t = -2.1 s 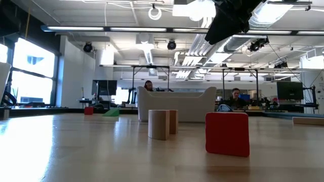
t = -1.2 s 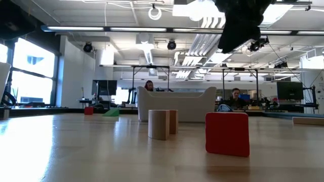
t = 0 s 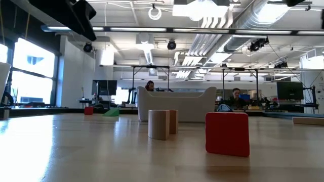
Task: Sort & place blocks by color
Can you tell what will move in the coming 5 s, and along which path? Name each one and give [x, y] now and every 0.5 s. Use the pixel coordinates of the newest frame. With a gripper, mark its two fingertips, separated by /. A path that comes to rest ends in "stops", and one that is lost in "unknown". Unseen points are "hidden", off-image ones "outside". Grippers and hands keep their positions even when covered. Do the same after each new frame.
flat red block: hidden hidden hidden hidden hidden hidden hidden hidden [184, 48] [174, 37] [162, 24]
robot's left gripper: [96, 41]/[85, 37] [112, 36]/[104, 32] [117, 36]/[110, 32] [118, 37]/[111, 32] [118, 37]/[111, 32] [120, 35]/[113, 30] [128, 25]/[121, 20] [135, 15]/[128, 10] [137, 20]/[132, 15] [142, 21]/[139, 17] [148, 11]/[145, 5]
robot's right gripper: outside outside outside outside outside outside outside [277, 70]/[274, 70] [201, 60]/[200, 59] [172, 44]/[171, 44] [163, 29]/[162, 29]

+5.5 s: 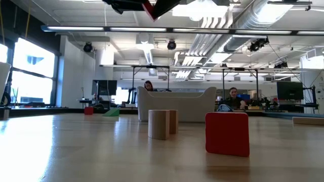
flat red block: [149, 10] [150, 13] [148, 25] [148, 48] [149, 70] [150, 81] [151, 86] hidden hidden hidden hidden
robot's left gripper: [149, 9]/[147, 3] [149, 9]/[148, 7] [147, 24]/[147, 23] [145, 45]/[146, 46] [150, 66]/[152, 67] [150, 78]/[152, 80] [152, 80]/[154, 82] [144, 76]/[149, 80] [130, 70]/[132, 72] [106, 75]/[103, 75] [95, 75]/[89, 73]
robot's right gripper: [153, 18]/[153, 19] [153, 20]/[153, 21] [159, 27]/[160, 27] [165, 31]/[168, 31] [166, 31]/[168, 32] [165, 31]/[167, 31] [164, 30]/[167, 32] [164, 30]/[167, 32] [165, 24]/[166, 31] [173, 33]/[167, 40] [183, 49]/[169, 55]

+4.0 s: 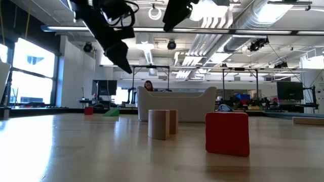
natural wooden shaped block: [163, 124] [163, 124] [163, 124] [163, 124] [163, 124] [163, 124] [165, 121] [160, 97] [156, 75] [153, 59] [145, 39]
robot's left gripper: [130, 70]/[132, 72] [106, 75]/[103, 75] [95, 75]/[89, 73] [92, 74]/[86, 71] [93, 73]/[87, 71] [94, 73]/[89, 71] [95, 73]/[90, 70] [103, 70]/[99, 66] [125, 54]/[128, 42] [135, 45]/[138, 31] [139, 41]/[143, 27]
robot's right gripper: [165, 24]/[166, 31] [173, 33]/[167, 40] [183, 49]/[169, 55] [183, 77]/[166, 80] [174, 108]/[158, 107] [172, 119]/[157, 116] [172, 124]/[171, 124] [169, 100]/[168, 99] [162, 72]/[162, 71] [161, 60]/[161, 60] [154, 41]/[154, 40]

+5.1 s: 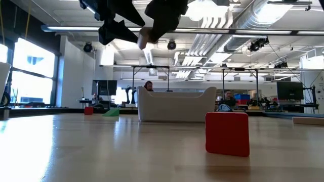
natural wooden shaped block: [145, 38] [141, 34] [140, 35] [136, 39] [113, 43] [56, 36] hidden hidden hidden hidden hidden
white plastic bin: [3, 83] [3, 83] [3, 83] [3, 83] [3, 83] [3, 83] [3, 83] [3, 83] [3, 83] [3, 84] [5, 93]
robot's left gripper: [140, 41]/[144, 28] [141, 41]/[146, 29] [143, 37]/[145, 31] [140, 39]/[141, 35] [122, 50]/[122, 46] [66, 51]/[61, 45] outside outside outside outside outside
robot's right gripper: [154, 40]/[155, 39] [151, 35]/[151, 34] [150, 35]/[151, 33] [148, 40]/[150, 37] [152, 38]/[155, 33] [161, 47]/[163, 42] [176, 63]/[172, 61] [202, 52]/[187, 58] [228, 50]/[204, 58] [239, 75]/[210, 78] [253, 92]/[216, 92]

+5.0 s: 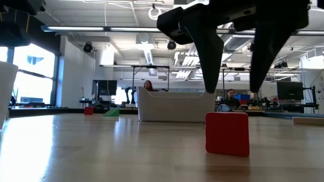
red square block: [227, 134] [225, 133] [223, 132] [199, 112] [168, 71] [168, 68] [168, 68] [173, 78] [174, 93] hidden hidden
robot's left gripper: outside outside outside [28, 40]/outside [89, 34]/[81, 28] [111, 36]/[112, 36] [110, 45]/[117, 45] [113, 64]/[120, 63] [116, 88]/[124, 88] [115, 95]/[124, 95] [111, 100]/[120, 100]
robot's right gripper: [251, 91]/[215, 91] [251, 116]/[213, 110] [240, 132]/[216, 126] [209, 113]/[197, 110] [174, 73]/[169, 72] [165, 61]/[164, 59] [169, 67]/[169, 66] [172, 78]/[174, 78] [176, 93]/[178, 93] [176, 96]/[179, 96] [177, 91]/[182, 91]

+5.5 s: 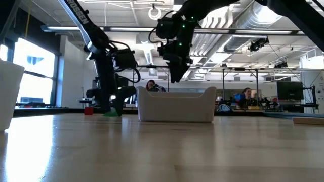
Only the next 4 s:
green triangular block: [112, 113] [112, 113] [123, 93] [138, 71] [150, 71] hidden hidden hidden hidden
robot's left gripper: [111, 114]/[120, 115] [114, 113]/[117, 114] [125, 99]/[127, 98] [141, 69]/[143, 67] [154, 70]/[156, 68] [158, 75]/[160, 73] [156, 76]/[158, 72] [152, 62]/[154, 58] [149, 65]/[150, 61]
robot's right gripper: [173, 83]/[177, 82] [179, 67]/[183, 66] [186, 54]/[189, 53] [184, 44]/[187, 43] [183, 38]/[186, 38] [182, 33]/[186, 33] [182, 31]/[186, 30] [223, 48]/[223, 45] [268, 63]/[268, 64]

